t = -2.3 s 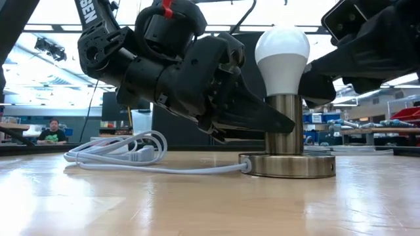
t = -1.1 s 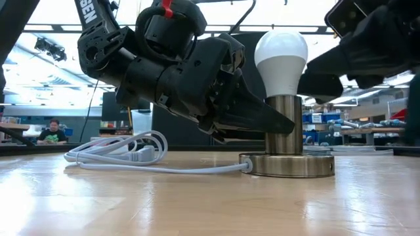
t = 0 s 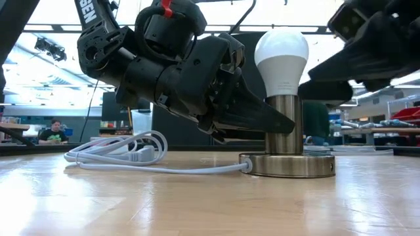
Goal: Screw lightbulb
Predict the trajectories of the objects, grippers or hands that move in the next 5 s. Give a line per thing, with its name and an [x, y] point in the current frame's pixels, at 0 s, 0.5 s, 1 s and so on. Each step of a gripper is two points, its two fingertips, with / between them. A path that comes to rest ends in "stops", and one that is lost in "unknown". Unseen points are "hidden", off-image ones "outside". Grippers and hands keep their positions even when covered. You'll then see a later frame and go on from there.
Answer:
robot's right gripper: [309, 76]/[289, 95] [307, 62]/[278, 85] [386, 38]/[321, 82] [300, 73]/[279, 95] [396, 27]/[327, 77] [299, 72]/[279, 92] [388, 30]/[325, 79] [300, 71]/[280, 93] [344, 70]/[312, 94] [313, 58]/[287, 88] [321, 74]/[300, 96]

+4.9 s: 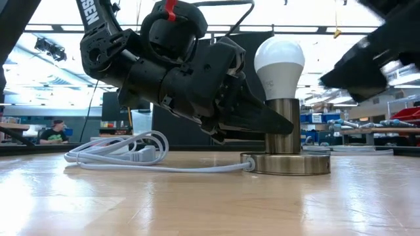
white lightbulb: [280, 66] [280, 64] [280, 64] [281, 60] [281, 57] [281, 55] [281, 53] [279, 53] [278, 56] [283, 61] [283, 63]
robot's right gripper: [356, 49]/[316, 83] [295, 82]/[279, 99] [309, 93]/[279, 105] [321, 80]/[280, 93] [309, 81]/[265, 97] [299, 73]/[252, 87] [292, 74]/[258, 84] [287, 80]/[262, 89] [288, 84]/[268, 94] [288, 90]/[274, 99] [284, 91]/[277, 98]

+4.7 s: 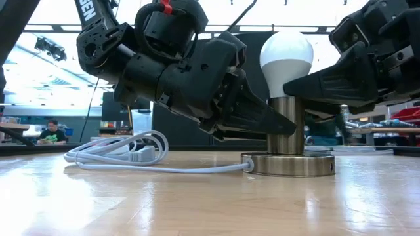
white lightbulb: [286, 62] [281, 63] [276, 68] [273, 74] [272, 75] [272, 76] [279, 65] [275, 49] stops
brass lamp base: [287, 143] [285, 143] [282, 143] [276, 143] [275, 143] [275, 143] [283, 142] [276, 134] stops
robot's left gripper: [277, 145]/[285, 142] [274, 145]/[283, 142] [272, 144]/[282, 142] [267, 143]/[279, 141] [262, 143]/[275, 141] [268, 143]/[279, 141] [278, 149]/[284, 145] [278, 144]/[269, 130] [280, 141]/[270, 127] stops
robot's right gripper: [291, 91]/[280, 99] [281, 89]/[276, 96] [272, 91]/[276, 96] [264, 93]/[274, 98] [260, 99]/[271, 104] [261, 104]/[278, 107] [317, 121]/[308, 123] [325, 66]/[285, 90] [307, 76]/[261, 97] [285, 63]/[244, 85] [278, 64]/[249, 80]

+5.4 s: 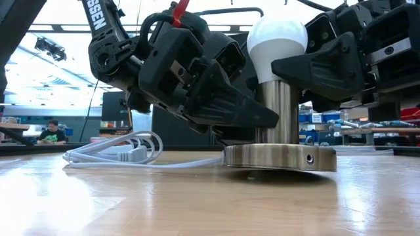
white lightbulb: [278, 48] [278, 53] [278, 59] [278, 63] [279, 64] [282, 66] [283, 65] [281, 58] [281, 55] [279, 53] [276, 54]
brass lamp base: [279, 132] [282, 136] [284, 140] stops
robot's left gripper: [282, 141]/[275, 129] [281, 146]/[279, 137] [279, 147]/[283, 142] [277, 147]/[283, 143] [276, 147]/[283, 143] [276, 147]/[283, 143] [279, 146]/[284, 143] [281, 148]/[280, 141] stops
robot's right gripper: [274, 67]/[250, 81] [267, 73]/[251, 87] [265, 86]/[259, 96] [253, 93]/[258, 100] [244, 93]/[255, 97] [249, 92]/[264, 103] [313, 85]/[285, 99] [297, 77]/[258, 93] [298, 67]/[258, 84] [287, 73]/[259, 84] [280, 78]/[258, 90]

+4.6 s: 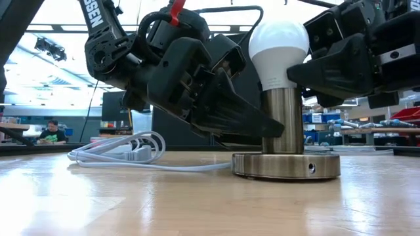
white lightbulb: [279, 52] [276, 55] [282, 60] [280, 67] [281, 70] [280, 72] [279, 74] [279, 74] [280, 74] [279, 75] [281, 69]
robot's left gripper: [281, 148]/[278, 139] [280, 150]/[281, 143] [276, 153]/[282, 147] [269, 150]/[279, 147] [268, 149]/[279, 146] [270, 148]/[280, 145] [266, 139]/[275, 136] [273, 126]/[284, 121] [283, 125]/[297, 120] [283, 128]/[292, 126] [289, 133]/[295, 128]
robot's right gripper: [288, 72]/[259, 83] [280, 79]/[260, 90] [283, 85]/[273, 93] [275, 90]/[277, 95] [274, 93]/[280, 100] [295, 82]/[290, 95] [306, 83]/[299, 95] [301, 85]/[295, 96] [299, 82]/[292, 95] [301, 80]/[291, 92] [299, 78]/[272, 91]

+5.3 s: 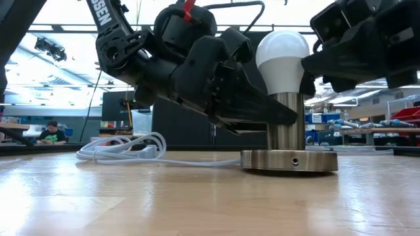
robot's left gripper: [292, 131]/[293, 124] [292, 130]/[292, 123] [292, 131]/[292, 123] [290, 135]/[292, 129] [288, 139]/[290, 133] stops
robot's right gripper: [300, 65]/[268, 81] [287, 71]/[255, 86] [278, 79]/[258, 89] [277, 81]/[261, 91] [266, 86]/[260, 95] [259, 87]/[263, 96] [260, 84]/[266, 94] [274, 84]/[272, 100] [305, 86]/[282, 100] [374, 47]/[320, 80] [300, 72]/[280, 91]

